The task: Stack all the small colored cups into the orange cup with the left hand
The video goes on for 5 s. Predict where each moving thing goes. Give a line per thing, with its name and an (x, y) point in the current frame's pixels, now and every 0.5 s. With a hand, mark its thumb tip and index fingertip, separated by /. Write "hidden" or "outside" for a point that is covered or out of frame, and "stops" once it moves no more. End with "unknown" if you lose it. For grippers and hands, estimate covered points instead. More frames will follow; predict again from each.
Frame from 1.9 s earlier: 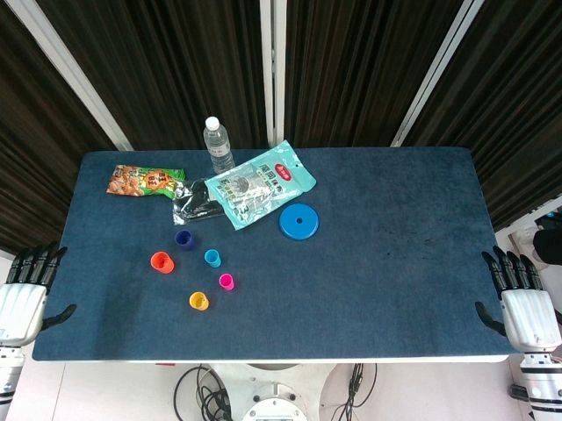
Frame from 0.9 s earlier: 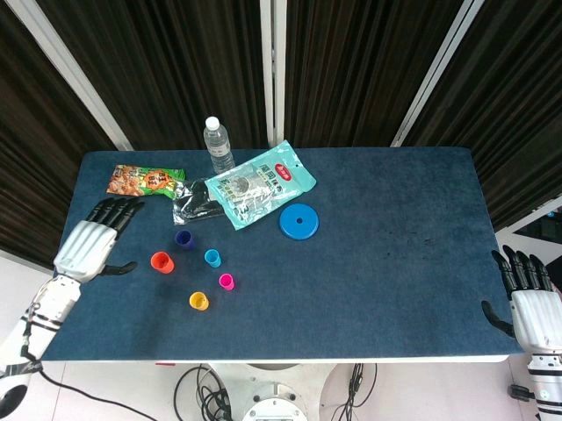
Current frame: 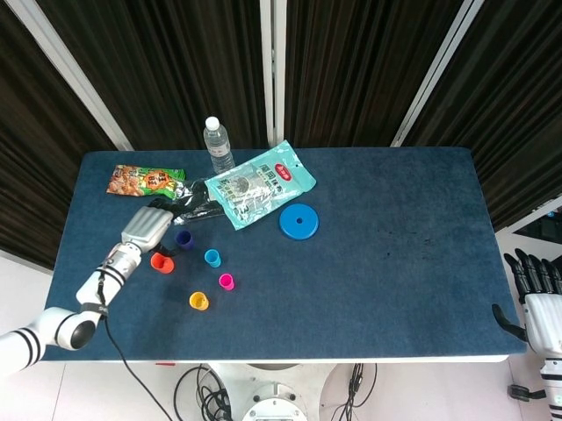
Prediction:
dark purple cup: (184, 239) (184, 239) (185, 239) (185, 238) (168, 239) (160, 252) (158, 257) (161, 260) stops
left robot hand: (176, 252)/(193, 209) (181, 254)/(195, 218) (184, 251)/(193, 224) (182, 250)/(191, 225) (169, 250)/(173, 227) (162, 261)/(164, 240) (160, 267)/(163, 245) (160, 268)/(169, 239) (179, 303)/(196, 275) (194, 316)/(211, 289) (197, 313)/(214, 289)

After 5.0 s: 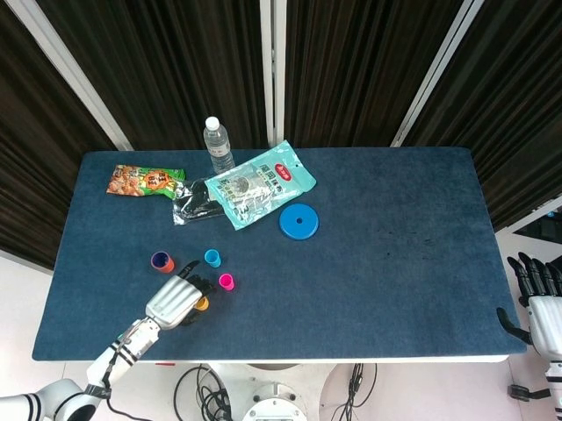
yellow cup: (199, 301) (199, 301) (201, 301) (181, 273) (165, 257) (159, 256) (159, 258) (161, 261) hidden (161, 261) (161, 261)
left robot hand: (198, 313)/(214, 289) (199, 310)/(210, 292) (200, 310)/(209, 292) (184, 282)/(190, 265) (169, 265)/(172, 249) (164, 263)/(166, 246) (163, 264)/(168, 240) (178, 264)/(190, 231) (203, 266)/(218, 235) (208, 267)/(222, 244) (208, 267)/(220, 247)

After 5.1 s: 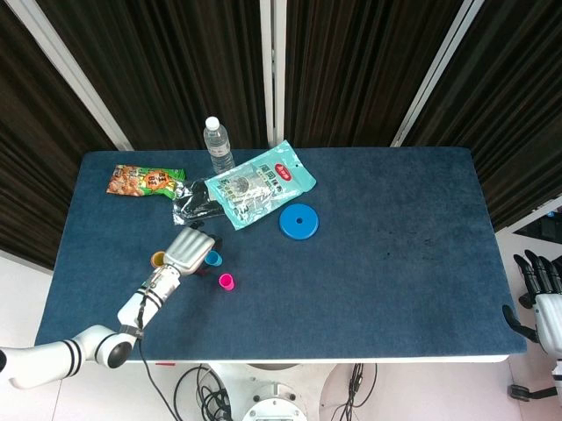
light blue cup: (212, 258) (184, 240) (161, 250) (157, 255) (161, 260) stops
pink cup: (227, 282) (227, 282) (227, 282) (227, 282) (227, 282) (227, 282) (227, 282) (227, 282) (225, 282) (201, 267) (164, 253)
left robot hand: (208, 267)/(220, 247) (184, 250)/(188, 230) (163, 260)/(164, 240) (159, 264)/(162, 242) (162, 270)/(176, 231) (200, 290)/(220, 254) (214, 293)/(233, 264) (220, 291)/(234, 270) (222, 291)/(233, 272) (200, 276)/(205, 257) (167, 261)/(167, 244)
right robot hand: (505, 306)/(515, 255) (501, 306)/(511, 255) (497, 306)/(505, 256) (495, 307)/(503, 257) (496, 306)/(504, 256) (497, 305)/(505, 255) (501, 308)/(510, 258) (501, 308)/(510, 258) (501, 308)/(510, 258) (500, 307)/(509, 258) (497, 307)/(505, 257)

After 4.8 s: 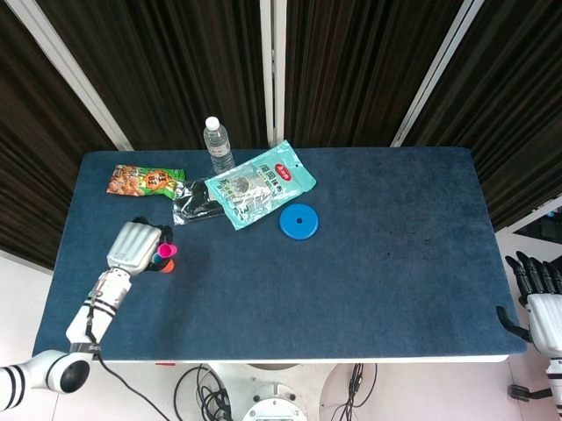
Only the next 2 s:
pink cup: (167, 251) (161, 257) stops
left robot hand: (169, 259)/(169, 241) (163, 265)/(164, 247) (161, 266)/(161, 247) (158, 262)/(166, 220) (87, 273)/(62, 217)

